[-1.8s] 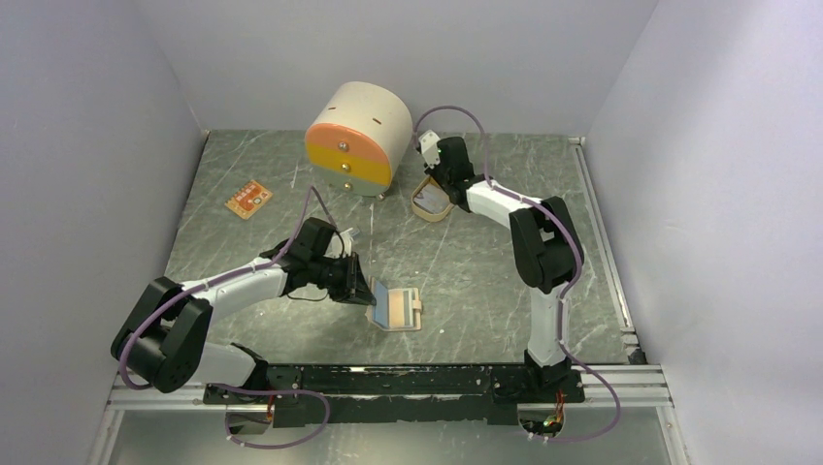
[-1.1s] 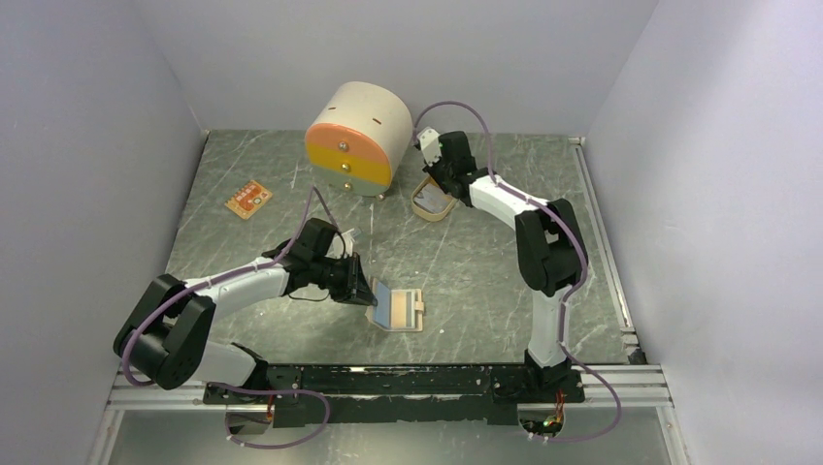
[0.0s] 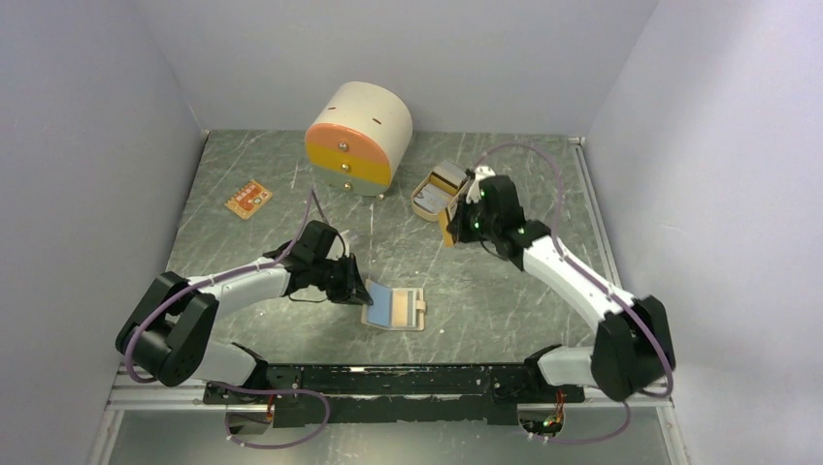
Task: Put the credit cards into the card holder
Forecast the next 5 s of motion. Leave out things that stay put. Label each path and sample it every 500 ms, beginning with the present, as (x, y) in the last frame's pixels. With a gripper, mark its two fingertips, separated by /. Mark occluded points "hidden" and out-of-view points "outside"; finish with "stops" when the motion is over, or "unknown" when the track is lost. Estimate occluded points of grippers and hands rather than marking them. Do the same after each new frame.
gold credit card with black stripe: (446, 227) (423, 266) (414, 284) (406, 300) (406, 304) (406, 306) stops
robot's right gripper: (448, 228)/(449, 228) (421, 269)/(421, 269) (408, 292)/(408, 292) (406, 298)/(407, 299) (407, 303)/(408, 303) (405, 307)/(406, 307) stops

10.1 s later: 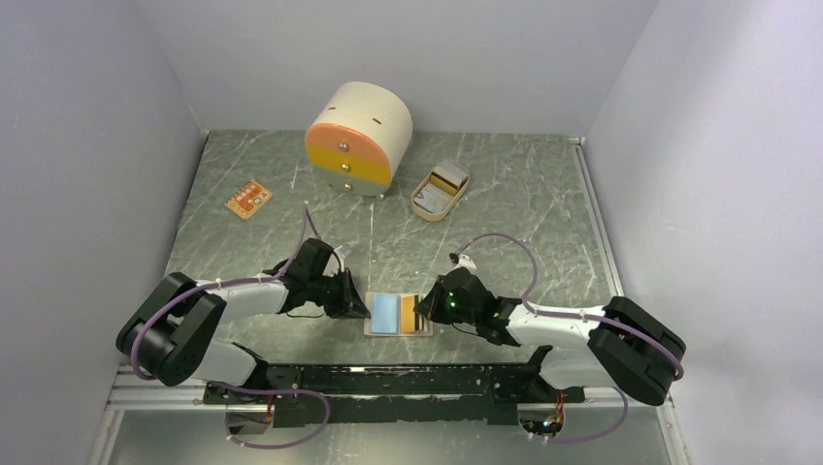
robot's right gripper: (418, 308)/(418, 308) (415, 309)/(415, 309) (418, 305)/(418, 305) (414, 300)/(415, 300) (410, 299)/(410, 299) (410, 300)/(410, 300) (409, 304)/(409, 304) (407, 306)/(407, 306) (405, 308)/(405, 308) (400, 308)/(401, 309) (400, 300)/(410, 304)

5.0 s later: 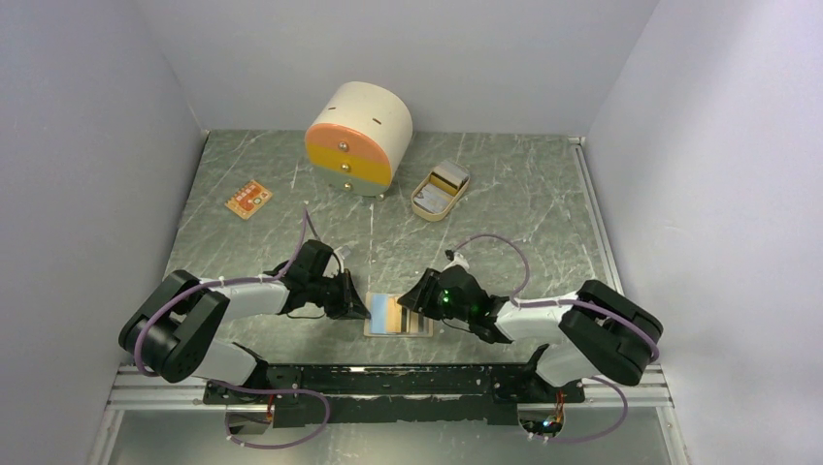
gold credit card with black stripe: (395, 315) (390, 314) (387, 313) (385, 313) (386, 313) (388, 309) hidden hidden hidden hidden (410, 305)
robot's right gripper: (400, 300)/(410, 304) (397, 304)/(408, 308) (387, 305)/(398, 308) (384, 306)/(394, 308) (384, 306)/(393, 308) (381, 304)/(395, 306) (377, 303)/(393, 303) (384, 304)/(398, 303) (411, 300)/(426, 300) (430, 229)/(449, 229) (434, 192)/(456, 184)

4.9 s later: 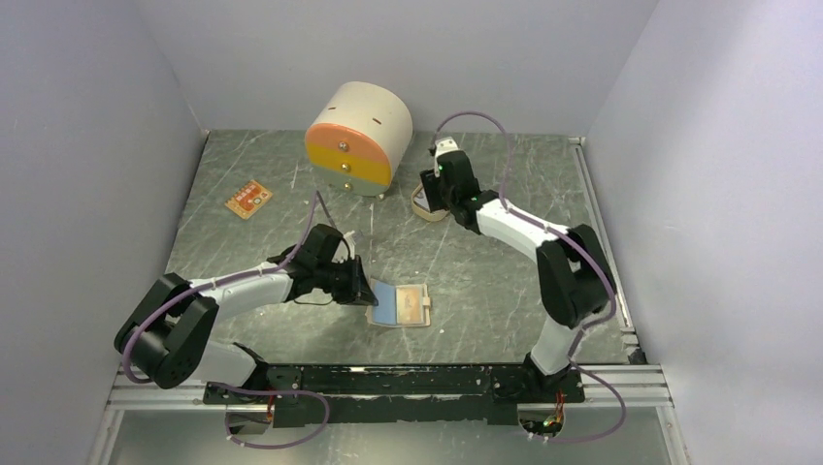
orange credit card with black stripe: hidden (444, 182) (444, 182) (444, 182) hidden hidden hidden (447, 176) (447, 172) (447, 208) (433, 260)
robot's right gripper: (434, 195)/(456, 189) (445, 178)/(467, 167) (441, 179)/(460, 166) (442, 181)/(460, 168) (447, 177)/(460, 168) (449, 174)/(458, 168) (450, 169)/(455, 166) (449, 166)/(449, 166) (448, 165)/(448, 165) (460, 197)/(460, 197) (423, 274)/(424, 274)

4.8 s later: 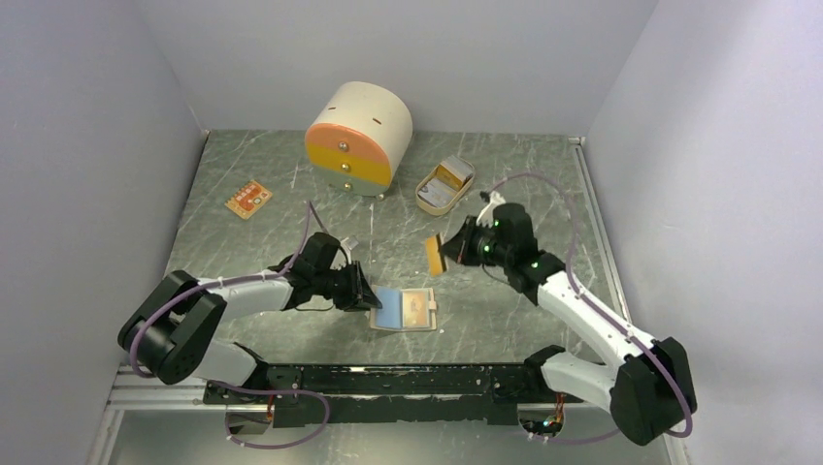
orange credit card with black stripe: (436, 254) (426, 271) (415, 287) (408, 299) (406, 304) (404, 309) (402, 312) (401, 313) (396, 314) (390, 314) (385, 313)
robot's right gripper: (440, 249)/(440, 249) (411, 284)/(411, 284) (415, 295)/(415, 295) (413, 293)/(413, 293) (411, 299)/(411, 300) (408, 304)/(408, 304) (407, 308)/(408, 309) (406, 305)/(415, 307) (399, 310)/(408, 312) (391, 312)/(400, 313) (388, 312)/(398, 313)

